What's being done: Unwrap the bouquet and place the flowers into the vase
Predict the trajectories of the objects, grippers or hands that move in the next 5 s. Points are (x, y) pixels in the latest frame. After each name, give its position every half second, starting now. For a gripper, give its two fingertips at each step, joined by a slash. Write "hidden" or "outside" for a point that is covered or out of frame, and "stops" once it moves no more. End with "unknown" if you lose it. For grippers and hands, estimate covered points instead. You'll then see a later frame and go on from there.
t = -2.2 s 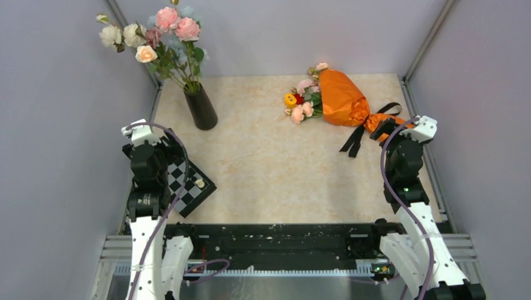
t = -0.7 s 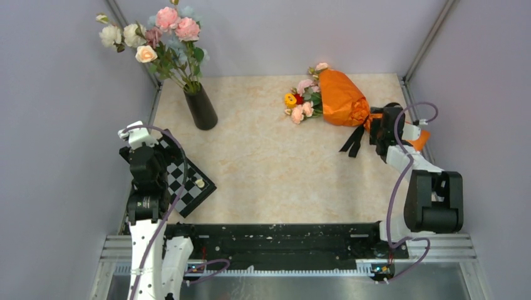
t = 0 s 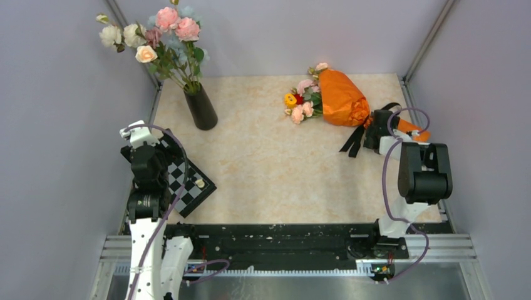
bouquet in orange wrapping: (347, 104) (348, 104) (354, 104) (361, 96) (365, 92) (353, 111) (341, 122) (336, 115) (339, 123) (338, 123) (333, 129)
black ribbon: (366, 129) (366, 129) (366, 131) (372, 119) (377, 110) (366, 132) (357, 148) (353, 143) (350, 151) (349, 151) (339, 156)
robot's left gripper: (149, 150)/(174, 139) (149, 150)/(175, 139) (149, 150)/(175, 139) (157, 148)/(183, 139) (172, 144)/(197, 140) (173, 143)/(198, 140) (170, 144)/(196, 140) stops
robot's right gripper: (373, 117)/(368, 137) (375, 120)/(373, 133) (380, 115)/(380, 120) (381, 100)/(382, 102) (381, 85)/(382, 86) (374, 117)/(375, 119) (364, 126)/(373, 140) (353, 115)/(366, 126) (347, 136)/(361, 147) (359, 102)/(372, 110) (365, 121)/(378, 129)

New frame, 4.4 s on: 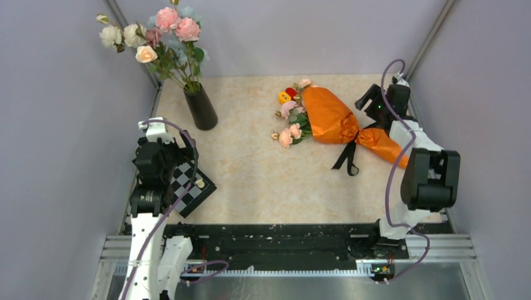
bouquet in orange wrapping: (339, 123) (334, 128) (329, 133) (324, 138) (325, 138) (325, 138) (322, 139) (322, 139) (327, 139) (322, 131) (306, 116)
black ribbon: (350, 151) (340, 155) (330, 160) (322, 163) (322, 163) (322, 164) (315, 166) (317, 164) (320, 162) (315, 161) (304, 160)
robot's left gripper: (168, 144)/(194, 140) (167, 144)/(193, 140) (171, 144)/(197, 140) (172, 144)/(198, 140) (172, 144)/(198, 140) (172, 144)/(198, 140) (172, 144)/(198, 140) (171, 145)/(197, 140) (179, 144)/(204, 142) (186, 143)/(211, 143) (238, 135)/(250, 138)
robot's right gripper: (356, 104)/(371, 112) (367, 117)/(380, 124) (352, 140)/(365, 148) (336, 146)/(352, 151) (322, 147)/(340, 144) (323, 151)/(342, 147) (319, 159)/(337, 154) (322, 160)/(335, 157) (327, 156)/(329, 155) (325, 150)/(327, 150) (303, 128)/(304, 127)

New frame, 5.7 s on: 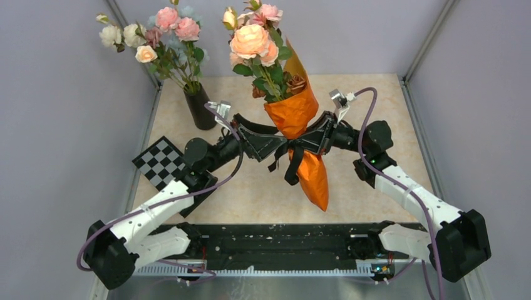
bouquet in orange wrapping: (283, 93) (283, 93) (283, 94) (284, 94) (279, 128) (276, 151) (269, 169) (270, 170) (270, 171) (271, 170) (271, 165)
black ribbon: (288, 159) (289, 161) (290, 162) (290, 164) (278, 161) (267, 165) (264, 186) (264, 188) (265, 190) (265, 189) (264, 183)
robot's left gripper: (279, 128)/(286, 137) (287, 131)/(292, 139) (293, 133)/(295, 138) (294, 134)/(294, 134) (279, 132)/(279, 132) (273, 144)/(273, 144) (274, 172)/(274, 172) (264, 160)/(284, 161) (245, 175)/(262, 167) (246, 170)/(258, 164) (257, 158)/(262, 156)
robot's right gripper: (288, 139)/(288, 138) (289, 142)/(289, 141) (290, 143)/(289, 142) (289, 144)/(288, 139) (293, 147)/(300, 133) (307, 137)/(324, 128) (306, 151)/(323, 144) (299, 166)/(315, 159) (288, 196)/(301, 188) (294, 203)/(301, 200) (296, 198)/(296, 198)

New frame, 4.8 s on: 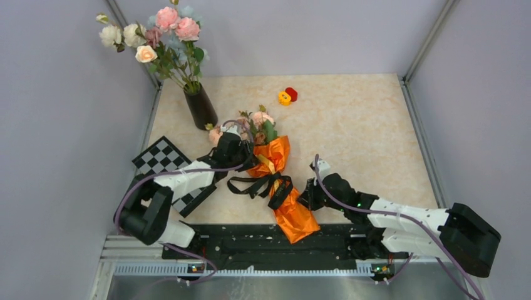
bouquet in orange wrapping: (271, 169) (271, 157) (270, 146) (270, 138) stops
black ribbon: (265, 187) (262, 175) (260, 163) (259, 155) (259, 155) (259, 155) (259, 155) (259, 155) (262, 155) (265, 154) (267, 154)
small red and yellow toy: (288, 96) (292, 94) (295, 92) stops
robot's left gripper: (254, 163)/(259, 161) (258, 146)/(262, 145) (257, 128)/(262, 126) (246, 128)/(265, 124) (243, 126)/(262, 125) (224, 132)/(245, 133) stops
robot's right gripper: (297, 199)/(297, 199) (290, 190)/(290, 190) (282, 171)/(283, 171) (277, 169)/(286, 166) (282, 175)/(294, 170) (267, 183)/(278, 182) (258, 164)/(268, 164) (262, 160)/(263, 160) (278, 150)/(278, 150) (298, 151)/(300, 152) (301, 150)/(311, 152)

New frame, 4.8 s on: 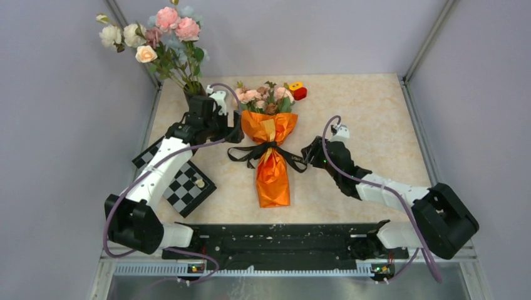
robot's left gripper: (221, 134)/(243, 136) (230, 146)/(251, 145) (238, 169)/(256, 164) (243, 168)/(255, 164) (248, 167)/(255, 164) (249, 165)/(253, 163) (253, 161)/(253, 161) (254, 154)/(254, 154) (250, 156)/(250, 156) stops
robot's right gripper: (303, 150)/(313, 152) (299, 158)/(309, 159) (307, 158)/(315, 159) (311, 160)/(318, 160) (314, 161)/(319, 161) (315, 162)/(320, 163) (318, 164)/(323, 164) (307, 161)/(314, 160) (275, 149)/(287, 147) (269, 145)/(280, 143) (281, 146)/(286, 145)

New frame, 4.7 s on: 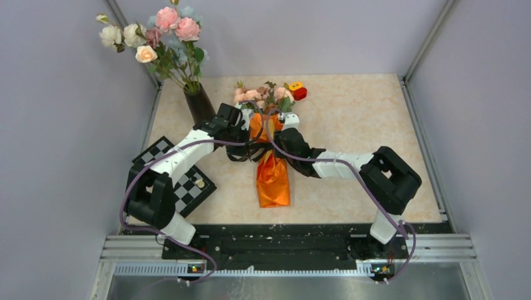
robot's right gripper: (273, 145)/(279, 144) (292, 148)/(297, 148) (284, 146)/(298, 143) (273, 147)/(286, 140) (273, 144)/(285, 139) (286, 141)/(289, 141) (298, 150)/(305, 151) (297, 149)/(305, 152) (295, 154)/(299, 158) (292, 157)/(296, 161) (291, 151)/(294, 155)

